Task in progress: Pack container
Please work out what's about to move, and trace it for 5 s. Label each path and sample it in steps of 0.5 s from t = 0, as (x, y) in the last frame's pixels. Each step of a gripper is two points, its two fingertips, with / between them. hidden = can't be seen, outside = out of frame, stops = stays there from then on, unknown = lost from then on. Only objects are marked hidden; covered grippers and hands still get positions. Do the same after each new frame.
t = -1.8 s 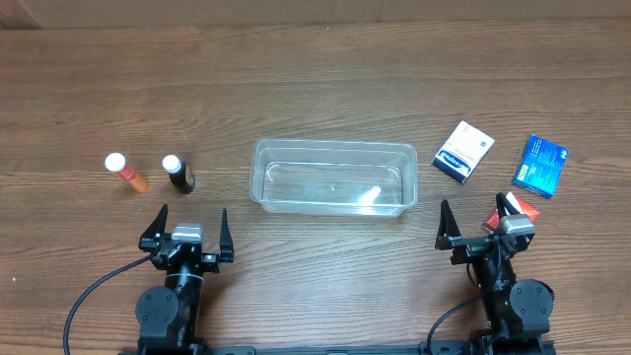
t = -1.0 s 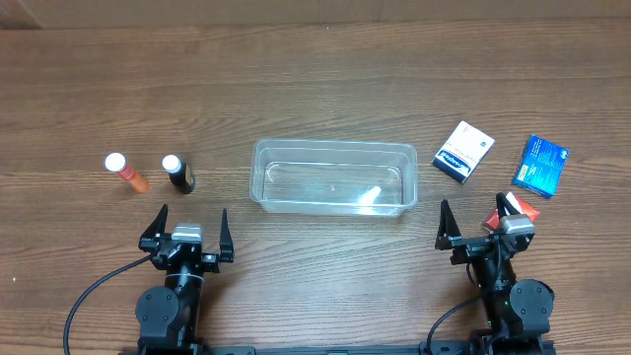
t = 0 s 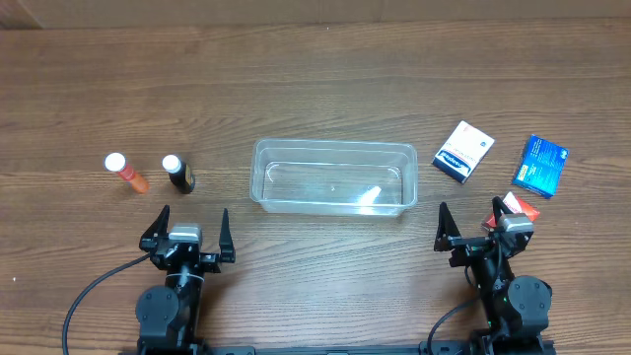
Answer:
dark bottle with white cap: (178, 174) (178, 174) (178, 174) (178, 174) (178, 174) (184, 162) (232, 141) (275, 164) (269, 167) stops
robot's left gripper: (170, 208)/(224, 212) (151, 193)/(210, 191) (165, 194)/(223, 188) (152, 169)/(202, 154) (163, 173)/(194, 163) (171, 172)/(182, 169) (249, 130)/(261, 130) (276, 159)/(286, 159) (260, 157)/(281, 157) (226, 129)/(277, 125) (67, 171)/(113, 133)
robot's right gripper: (443, 207)/(492, 201) (453, 179)/(505, 181) (440, 183)/(491, 192) (450, 181)/(501, 193) stops

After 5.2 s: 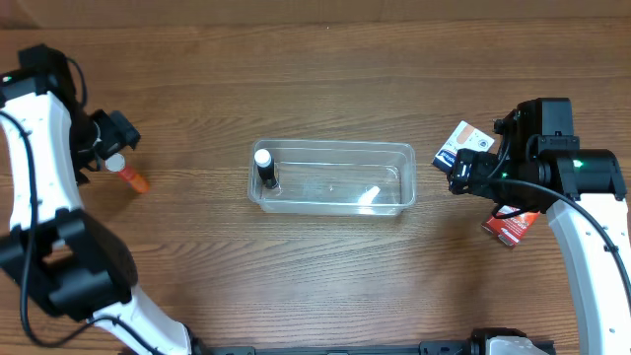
orange tube with white cap: (126, 173) (128, 168) (147, 153) (209, 169) (271, 184) stops
robot's left gripper: (91, 180)/(133, 147) (121, 180)/(133, 171) (160, 151)/(171, 146) (255, 175)/(267, 175) (265, 186)/(276, 186) (255, 190)/(284, 190) (177, 125)/(238, 114) (148, 134)/(214, 118) stops
robot's right gripper: (450, 178)/(501, 190) (450, 178)/(501, 190) (450, 177)/(501, 189) (451, 177)/(501, 189) (450, 177)/(501, 189) (450, 177)/(501, 189) (472, 139)/(526, 158) (449, 137)/(494, 154) (442, 143)/(484, 158) (445, 153)/(478, 164) (454, 143)/(486, 153)

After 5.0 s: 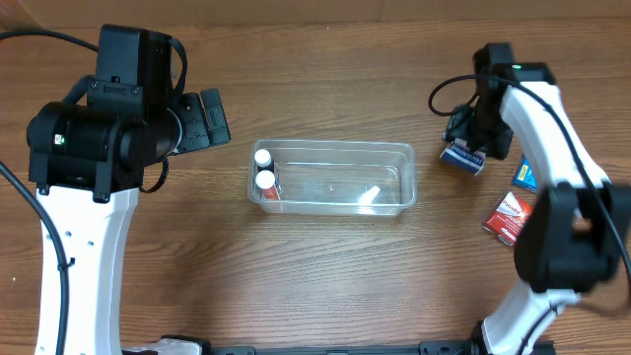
white and navy plaster box: (469, 146) (403, 155) (385, 177) (381, 180) stops
blue box: (540, 166) (540, 166) (540, 166) (540, 166) (540, 166) (540, 166) (530, 153) (513, 131) (497, 110) (440, 125) (355, 163)
robot's right gripper: (454, 143)/(486, 153) (383, 168)/(422, 164) (373, 187)/(405, 184) (370, 185)/(404, 182) (375, 159)/(426, 157) (560, 132)/(603, 162) (528, 148)/(568, 171) (523, 158)/(556, 177) (520, 139)/(551, 154) (351, 138)/(389, 134) (324, 167)/(358, 165)

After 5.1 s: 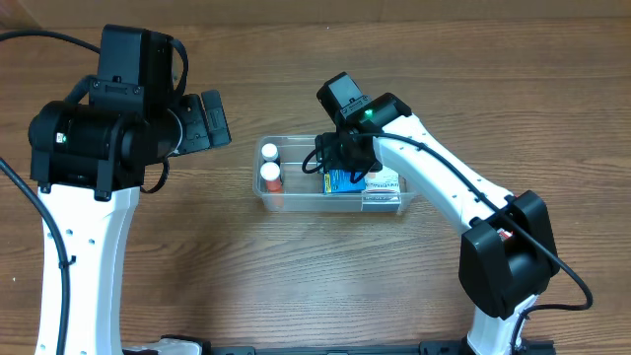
blue box: (344, 169) (346, 176) (346, 178) stops
red Panadol box: (511, 219) (511, 219) (511, 219) (511, 219) (511, 219) (510, 219) (493, 210) (443, 182) (394, 153) (392, 162) (393, 173)
robot's right gripper: (324, 167)/(358, 165) (328, 177)/(361, 175) (323, 180)/(369, 177) (511, 135)/(553, 175) (514, 209)/(548, 246) (494, 206)/(531, 237) (490, 222)/(518, 245) (484, 163)/(514, 178) (379, 170)/(411, 169) (367, 183)/(413, 181) (426, 87)/(481, 98)

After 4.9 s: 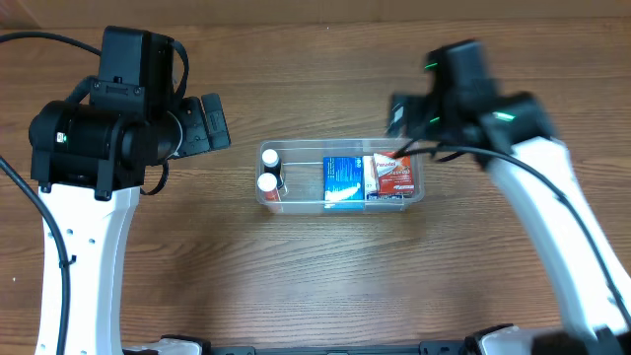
robot's left gripper: (153, 139)/(217, 124) (120, 134)/(184, 116) (117, 222)/(182, 208) (126, 249)/(189, 234) (126, 249)/(189, 234) (127, 249)/(189, 235) (127, 249)/(189, 235) (127, 249)/(189, 235) (127, 249)/(189, 235) (127, 249)/(189, 235) (144, 231)/(200, 223)
robot's right gripper: (399, 111)/(453, 116) (470, 83)/(523, 98) (461, 180)/(519, 187) (477, 195)/(537, 204) (475, 194)/(535, 202) (448, 216)/(500, 212) (428, 212)/(480, 193) (434, 209)/(487, 194) (446, 203)/(498, 196) stops

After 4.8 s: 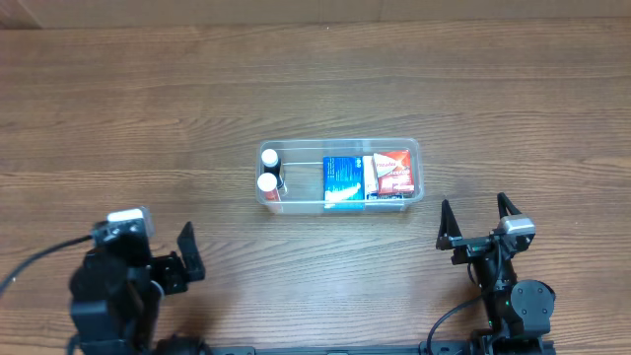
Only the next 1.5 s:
robot's left gripper: (127, 237)/(189, 227) (139, 202)/(197, 198) (153, 212)/(207, 208) (153, 212)/(207, 208)

